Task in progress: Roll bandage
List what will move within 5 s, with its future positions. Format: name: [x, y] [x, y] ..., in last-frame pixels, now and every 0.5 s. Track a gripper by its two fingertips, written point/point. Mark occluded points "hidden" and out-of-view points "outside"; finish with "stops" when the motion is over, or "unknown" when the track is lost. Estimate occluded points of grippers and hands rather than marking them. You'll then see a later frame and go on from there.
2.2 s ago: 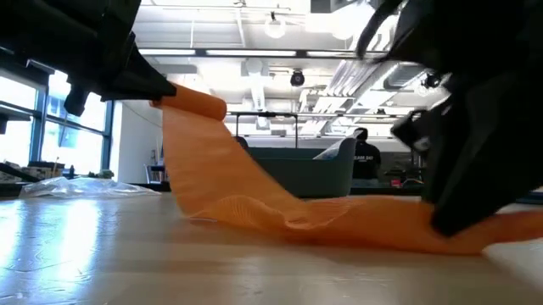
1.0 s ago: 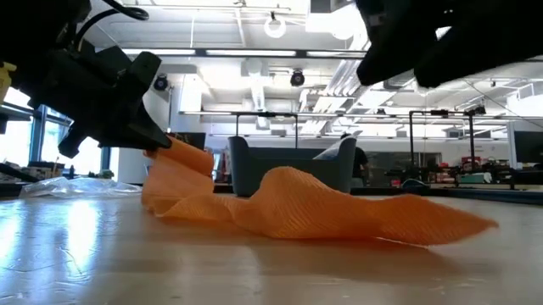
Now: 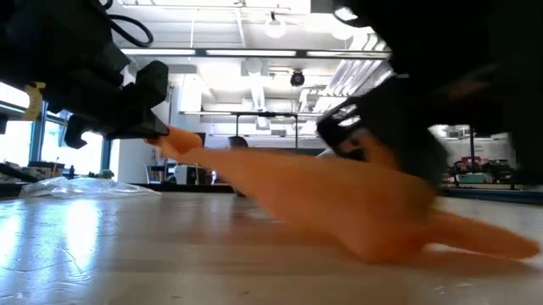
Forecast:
orange bandage: [348, 202] [282, 171] [202, 138] [260, 97] [339, 119] [282, 90] [288, 81] [282, 108] [260, 112] [270, 111] [278, 110]
robot's left gripper: [167, 130]/[168, 129] [167, 127]/[168, 127] [199, 73]/[200, 73] outside outside outside outside outside outside outside outside
robot's right gripper: [519, 176]/[429, 199] outside outside/[529, 111] outside outside outside outside outside outside outside outside

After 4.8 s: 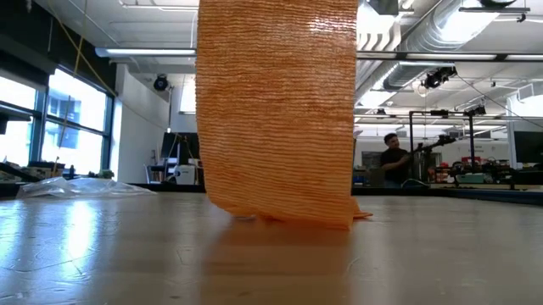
orange bandage: [277, 110] [279, 110] [277, 110] [281, 110] [281, 111] [279, 111] [277, 112] [271, 112] [319, 121] [403, 135] [360, 169]

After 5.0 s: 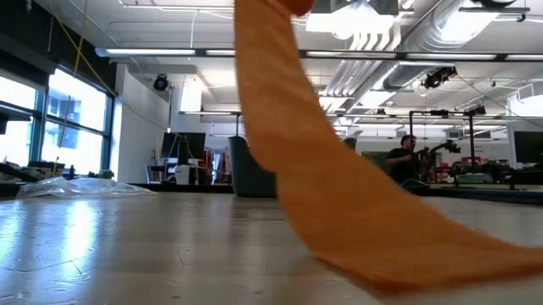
orange bandage: [344, 174] [293, 172] [243, 170] [292, 124] [384, 80] [378, 126] [356, 147] [336, 104] [316, 61] [270, 57] [219, 59]
robot's left gripper: outside [213, 39]/[214, 40] [194, 77]/[195, 77] [188, 86]/[188, 87] [189, 66]/[191, 66] [164, 121]/[165, 120] [144, 130]/[145, 129] [137, 95]/[139, 93] [127, 97]/[128, 97] [112, 133]/[112, 133] [126, 116]/[126, 116]
robot's right gripper: outside [425, 125]/[381, 124] [339, 223]/[320, 214] [496, 226]/[495, 226] outside outside outside outside outside outside outside

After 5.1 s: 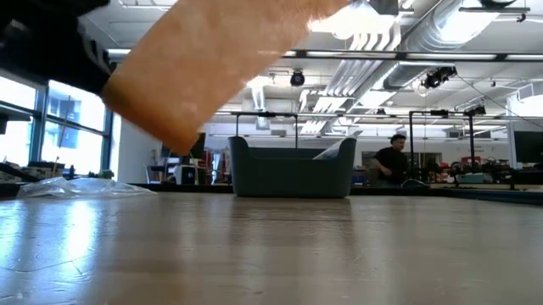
orange bandage: [212, 59] [185, 22] [174, 7] [195, 32] [191, 64] hidden hidden [465, 37] [461, 62] [471, 76] hidden
robot's left gripper: [134, 102]/[134, 102] outside outside [140, 38]/[140, 38] [116, 84]/[115, 83] outside outside outside outside outside outside
robot's right gripper: outside outside outside outside outside outside [453, 13]/[453, 13] [463, 89]/[463, 89] [455, 134]/[455, 134] [525, 167]/[525, 167] outside

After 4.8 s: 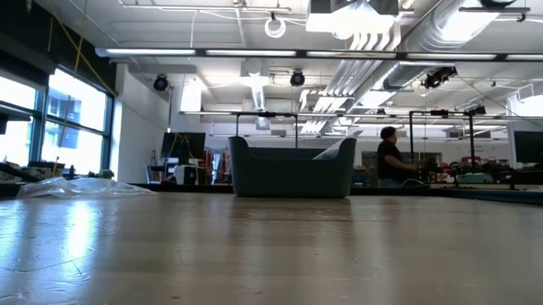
orange bandage: hidden hidden [243, 20] [261, 45] [270, 51] hidden hidden [444, 53] [416, 35] [369, 7] hidden
robot's left gripper: outside outside [206, 16]/[206, 16] [215, 81]/[215, 81] [240, 63]/[240, 62] outside outside stops
robot's right gripper: outside outside outside outside outside outside outside [415, 85]/[415, 85] [410, 70]/[410, 70] [361, 10]/[358, 17] outside

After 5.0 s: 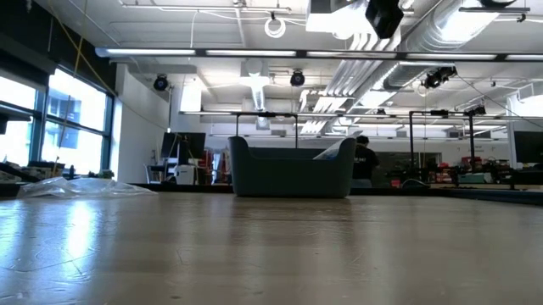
orange bandage: hidden hidden hidden [327, 41] [360, 29] [361, 34] [344, 50] [353, 56] [363, 42] [464, 24] [391, 56]
robot's right gripper: outside outside outside outside/[397, 1] outside outside outside outside outside outside outside

